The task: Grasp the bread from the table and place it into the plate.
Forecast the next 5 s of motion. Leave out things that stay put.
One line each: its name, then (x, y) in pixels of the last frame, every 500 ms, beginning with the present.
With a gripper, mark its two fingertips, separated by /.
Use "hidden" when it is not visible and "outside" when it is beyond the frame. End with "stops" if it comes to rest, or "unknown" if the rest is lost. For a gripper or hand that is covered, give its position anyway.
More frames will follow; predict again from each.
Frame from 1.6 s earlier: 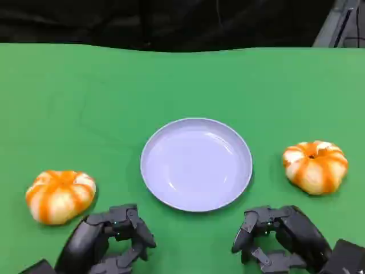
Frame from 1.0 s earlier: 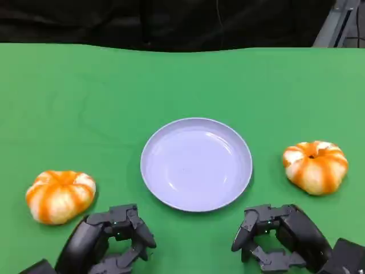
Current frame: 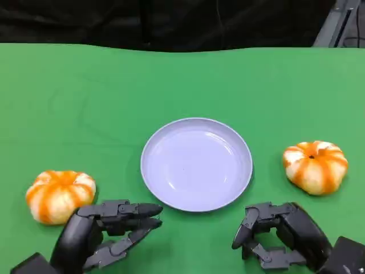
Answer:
left gripper: (152, 228)/(163, 208) (137, 229)/(144, 181) (122, 227)/(126, 161) (110, 220)/(110, 153) (100, 221)/(100, 161) (88, 221)/(88, 169) (81, 219)/(81, 171) (79, 216)/(78, 171) (80, 214)/(78, 172) (83, 216)/(82, 175) (80, 217)/(80, 175)

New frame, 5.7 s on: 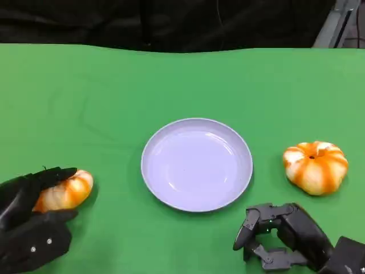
orange-striped bread: (59, 194) (58, 193) (58, 193) (60, 193) (63, 191) (74, 184) (88, 175) (107, 163) (126, 151) (149, 142) (173, 138)
left gripper: (78, 213)/(77, 170) (74, 212)/(77, 170) (73, 211)/(76, 173) (76, 211)/(76, 179) (81, 210)/(79, 184) (91, 206)/(90, 184) (105, 199)/(105, 180) (122, 190)/(123, 172) (140, 181)/(142, 165) (161, 173)/(165, 158) (183, 169)/(188, 153)

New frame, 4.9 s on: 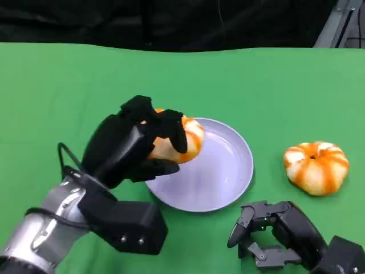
orange-striped bread: (169, 136) (179, 143) (183, 143) (191, 145) (200, 150) (205, 160) (206, 171) (206, 181) stops
left gripper: (180, 168)/(184, 152) (189, 169)/(193, 152) (195, 165)/(198, 147) (203, 165)/(207, 147) (210, 170)/(217, 151) (212, 178)/(222, 158) (211, 176)/(226, 144) (211, 172)/(224, 125) (201, 158)/(209, 107) (191, 144)/(194, 89) (178, 134)/(177, 76)
right gripper: (245, 241)/(229, 247) (243, 242)/(226, 248) (240, 243)/(224, 248) (238, 244)/(221, 249) (235, 245)/(218, 249) (232, 247)/(214, 252) (231, 247)/(214, 253) (232, 247)/(214, 253) (233, 248)/(215, 254) (234, 249)/(216, 255) (235, 250)/(217, 256)

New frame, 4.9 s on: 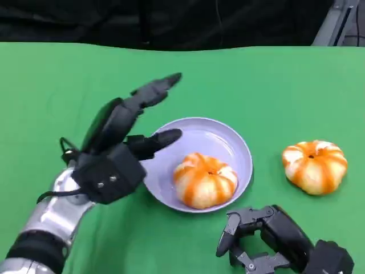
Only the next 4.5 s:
left gripper: (182, 132)/(182, 74) (160, 139)/(158, 81) (142, 152)/(139, 95) (132, 180)/(131, 124) (132, 211)/(134, 155) (136, 227)/(139, 172) (144, 234)/(145, 182) (144, 237)/(148, 202) (142, 239)/(151, 223) (140, 241)/(154, 244)
right gripper: (234, 250)/(217, 256) (235, 252)/(218, 258) (237, 252)/(219, 258) (237, 252)/(220, 257) (237, 251)/(221, 257) (239, 250)/(222, 256) (240, 249)/(224, 254) stops

